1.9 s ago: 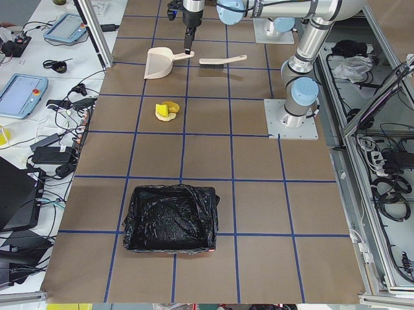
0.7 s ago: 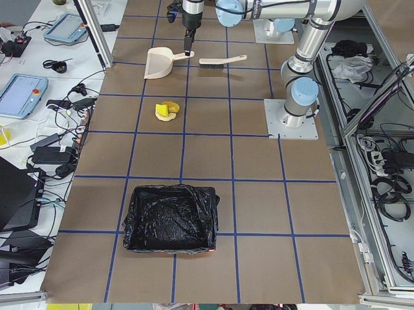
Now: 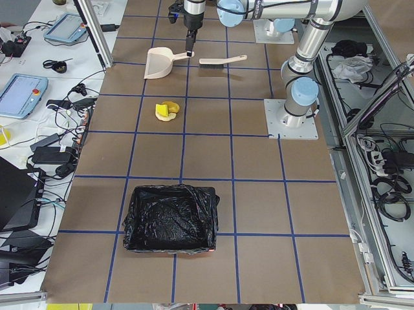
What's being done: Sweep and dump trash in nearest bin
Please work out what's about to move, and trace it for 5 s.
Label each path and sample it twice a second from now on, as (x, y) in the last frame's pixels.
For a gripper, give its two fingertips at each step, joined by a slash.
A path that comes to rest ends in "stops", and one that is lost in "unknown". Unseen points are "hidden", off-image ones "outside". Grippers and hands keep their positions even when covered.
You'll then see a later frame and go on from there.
robot's left gripper: (189, 56)/(193, 44) (192, 58)/(196, 45) (190, 61)/(192, 48) (180, 61)/(182, 48) (171, 58)/(173, 46) (171, 58)/(172, 47) (174, 58)/(175, 48) (183, 60)/(184, 51) (187, 62)/(188, 54) stops
robot's right gripper: outside outside outside outside (233, 23)/(232, 14) (239, 49)/(238, 39) (242, 60)/(241, 50) (243, 62)/(241, 54) (243, 63)/(242, 56) (243, 62)/(242, 59) (242, 60)/(242, 57)

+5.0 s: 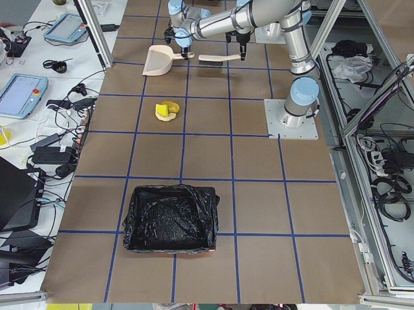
beige dustpan: (162, 60) (156, 65) (151, 71) (145, 76) (155, 90) (165, 105) (168, 117) (163, 126) (158, 135) (159, 137) (160, 137)
beige hand brush with black bristles: (218, 59) (220, 56) (223, 52) (225, 49) (219, 56) (212, 64) (206, 72) (202, 80) (198, 88) (194, 93) (192, 97)
robot's left gripper: (187, 60)/(187, 56) (182, 62)/(182, 58) (174, 72)/(176, 68) (168, 85)/(172, 82) (165, 99)/(171, 97) (167, 126)/(175, 125) (160, 141)/(168, 141) (147, 155)/(155, 155) (153, 160)/(160, 160) (158, 162)/(165, 161) (158, 161)/(165, 160)
robot's right gripper: (242, 61)/(242, 57) (242, 58)/(244, 55) (242, 58)/(245, 55) (239, 57)/(242, 55) (232, 59)/(235, 57) (221, 69)/(225, 67) (216, 89)/(220, 87) (214, 101)/(218, 99) (211, 108)/(215, 105) (208, 110)/(212, 107) (202, 113)/(206, 111)

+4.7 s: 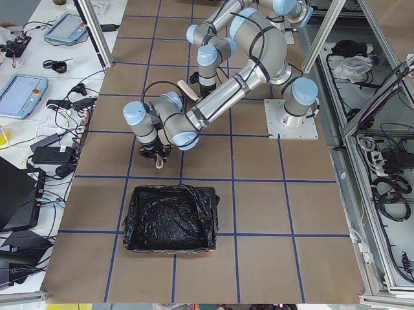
beige dustpan: (160, 138) (160, 137) (160, 137) (160, 136) (160, 135) (160, 135) (158, 139) (156, 143) (154, 147) (151, 156) (150, 177)
beige hand brush with black bristles: (193, 94) (191, 99) (190, 104) (188, 109) (187, 111) (187, 108) (192, 93) (196, 78) (202, 65) (211, 59) (214, 60)
golden bread roll: hidden hidden hidden hidden hidden (166, 133) (165, 137) (164, 142) (163, 146) (162, 150) hidden
pale croissant: hidden hidden hidden hidden hidden hidden hidden hidden (138, 145) (134, 153) (133, 171)
robot's left gripper: (158, 162)/(165, 161) (158, 161)/(165, 160) (158, 160)/(165, 160) (158, 160)/(165, 159) (158, 158)/(165, 157) (158, 157)/(165, 156) (157, 158)/(165, 157) (158, 166)/(166, 165) (157, 177)/(165, 176) (158, 186)/(167, 183) (161, 203)/(170, 200)
robot's right gripper: (206, 112)/(210, 109) (200, 114)/(204, 112) (202, 115)/(205, 111) (208, 113)/(209, 110) (208, 112)/(207, 109) (206, 111)/(205, 107) (211, 96)/(210, 92) (217, 77)/(216, 73) (229, 63)/(229, 60) (236, 60)/(236, 57) (239, 62)/(239, 58)

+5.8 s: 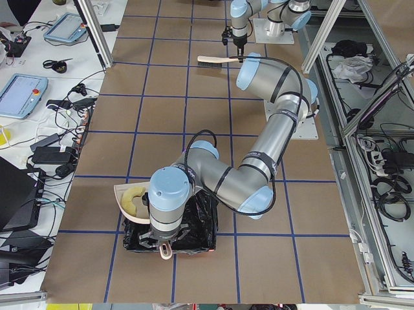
beige dustpan: (148, 209) (147, 221) (146, 233) (143, 237) (140, 238) (139, 238) (139, 238) (140, 236) (142, 232) (145, 229) (130, 197)
golden bread roll: hidden hidden hidden hidden (169, 229) (170, 228) (170, 227) (170, 222) (169, 210) (168, 198) (165, 197)
pale croissant: (132, 200) (135, 211) (138, 221) hidden hidden hidden hidden hidden hidden (159, 209) (159, 209)
robot's left gripper: (159, 246)/(169, 243) (154, 268)/(165, 266) (148, 277)/(160, 276) (144, 283)/(156, 282) (139, 283)/(152, 283) (138, 271)/(151, 271) (136, 271)/(149, 271) (136, 271)/(149, 272) (135, 258)/(149, 258) (136, 245)/(149, 245) (129, 234)/(142, 235)
robot's right gripper: (241, 63)/(241, 60) (241, 63)/(241, 60) (239, 64)/(240, 56) (234, 61)/(235, 50) (229, 47)/(230, 37) (222, 20)/(223, 10) outside outside outside stops

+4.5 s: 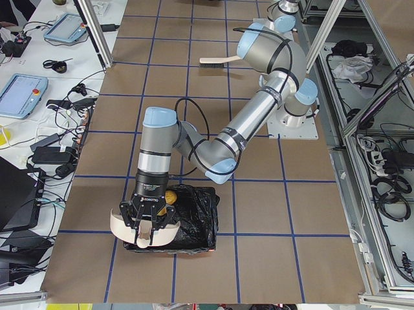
beige dustpan: (145, 229) (129, 194) (112, 160) (96, 125) (101, 103) (107, 81) (115, 63) (135, 60) (155, 58) (160, 58) (160, 59)
robot's left gripper: (136, 245)/(149, 245) (128, 231)/(141, 233) (109, 202)/(120, 205) (98, 153)/(108, 154) (102, 113)/(110, 112) (122, 82)/(126, 78) (151, 69)/(152, 64) (171, 56)/(171, 51) (181, 54)/(182, 50) stops

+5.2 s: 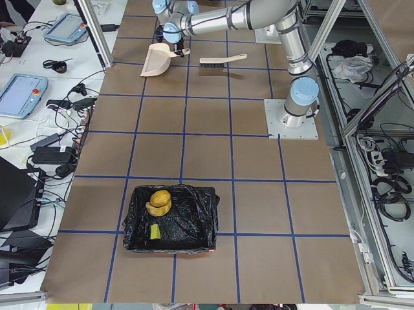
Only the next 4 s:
robot's left gripper: (183, 57)/(184, 52) (183, 57)/(184, 53) (182, 58)/(182, 50) (179, 55)/(180, 42) (172, 57)/(172, 44) (178, 53)/(177, 41) (191, 48)/(191, 35) (196, 48)/(196, 36) (195, 52)/(195, 38)

